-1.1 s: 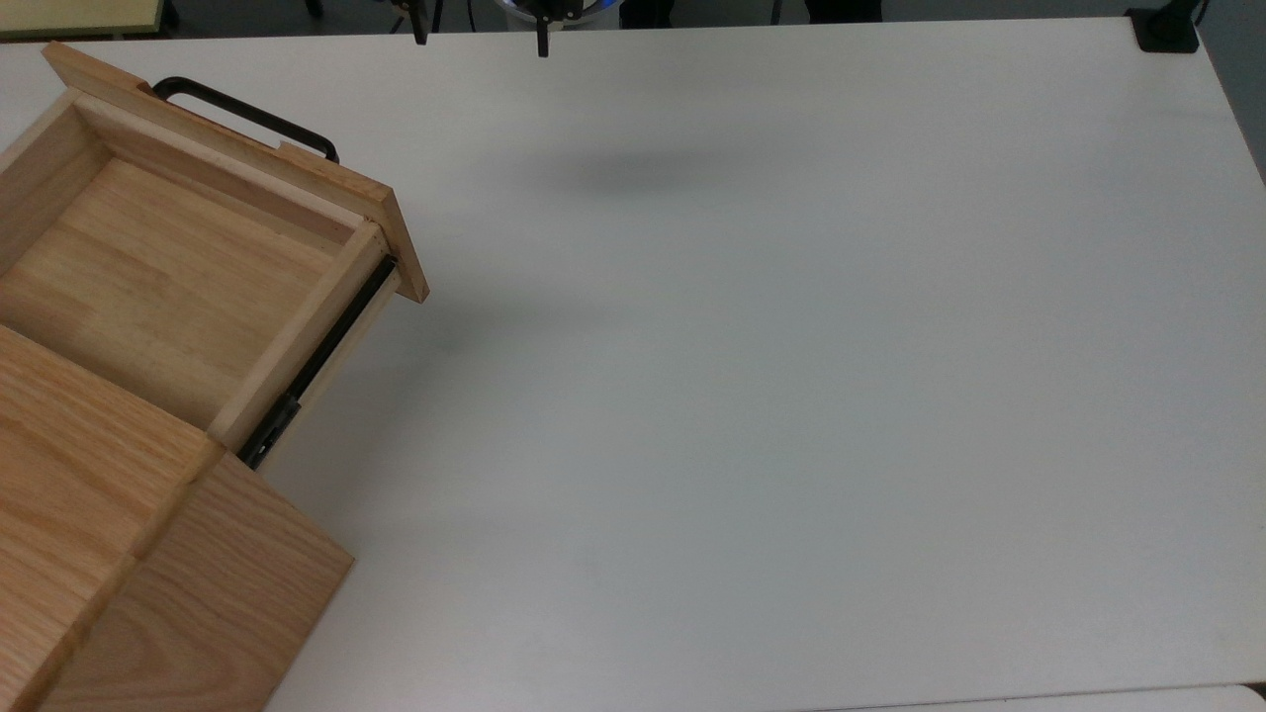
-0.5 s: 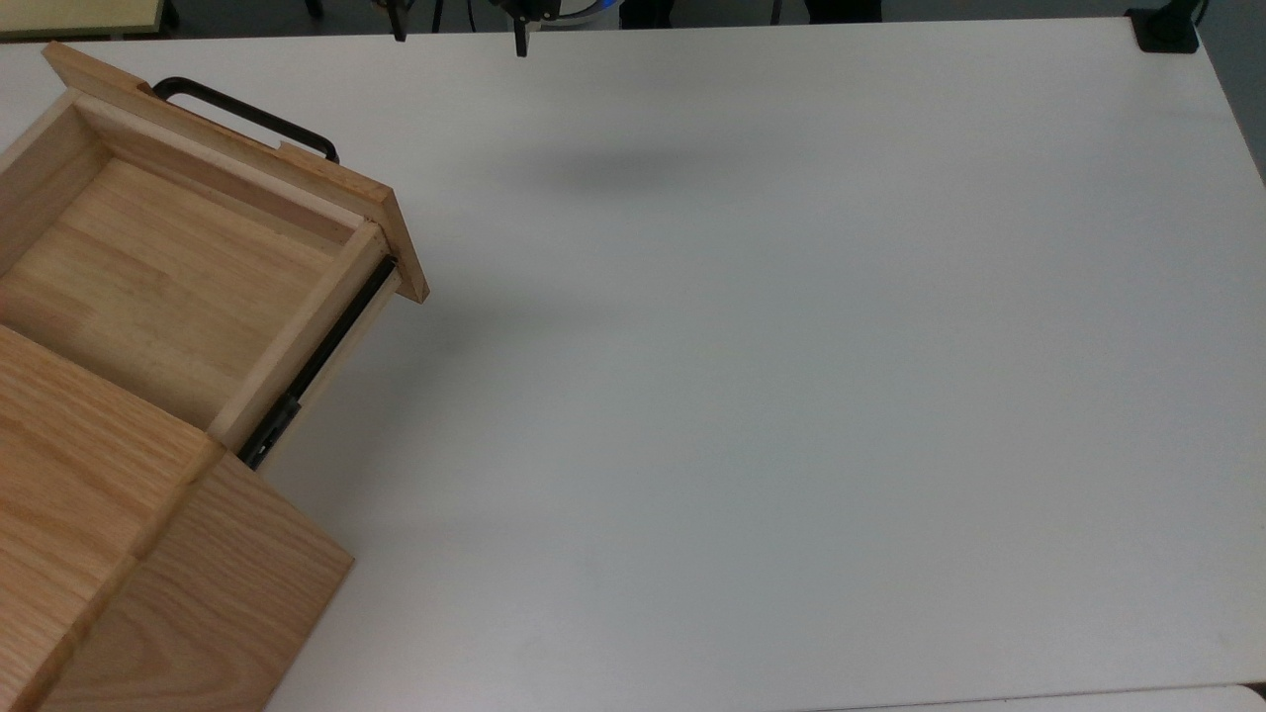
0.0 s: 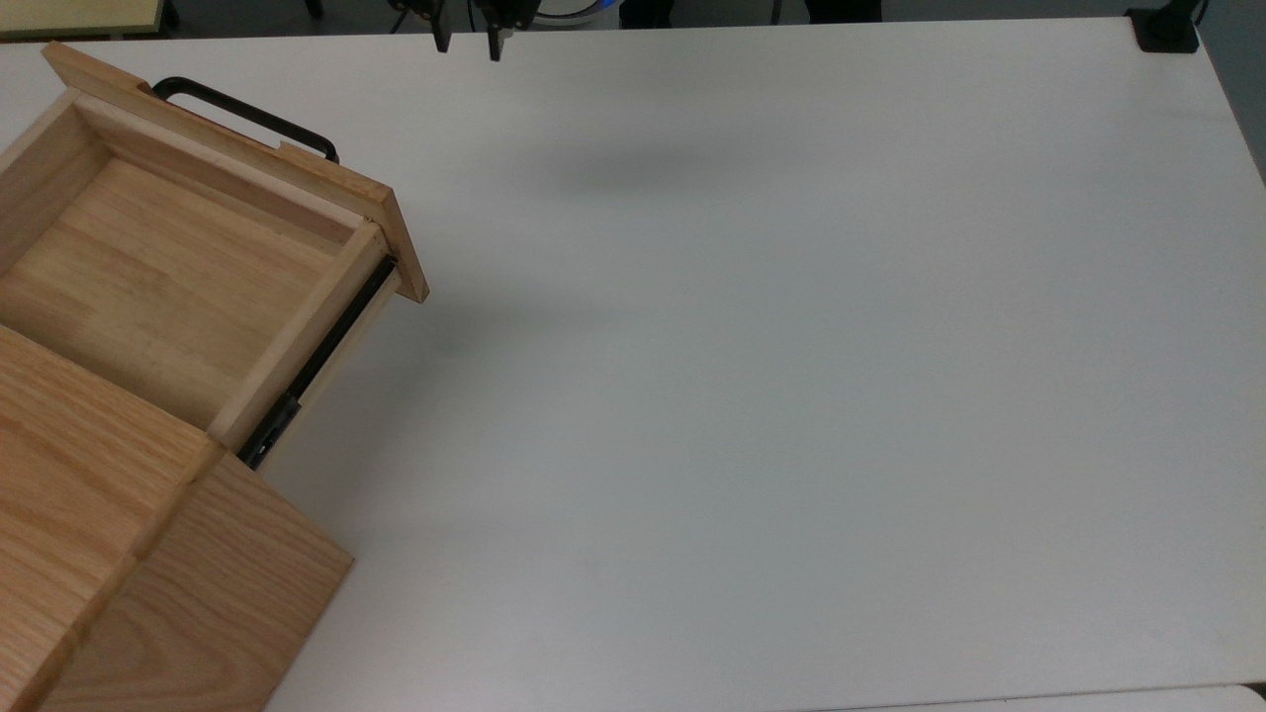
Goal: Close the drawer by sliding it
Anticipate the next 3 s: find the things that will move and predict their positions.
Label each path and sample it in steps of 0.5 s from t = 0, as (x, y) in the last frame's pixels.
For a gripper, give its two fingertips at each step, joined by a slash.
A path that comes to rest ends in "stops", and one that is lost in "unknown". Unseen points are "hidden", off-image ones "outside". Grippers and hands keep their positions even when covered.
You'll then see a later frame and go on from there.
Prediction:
wooden drawer with black handle: (174, 277) (172, 279) (139, 317) (66, 404) (14, 470) (2, 489) (0, 492)
gripper: (446, 48)/(498, 56) (362, 65)/(369, 67) (264, 185)/(270, 188) (174, 247)/(179, 250) (125, 309)/(130, 312) (105, 330)/(110, 333) (154, 276)/(160, 280)

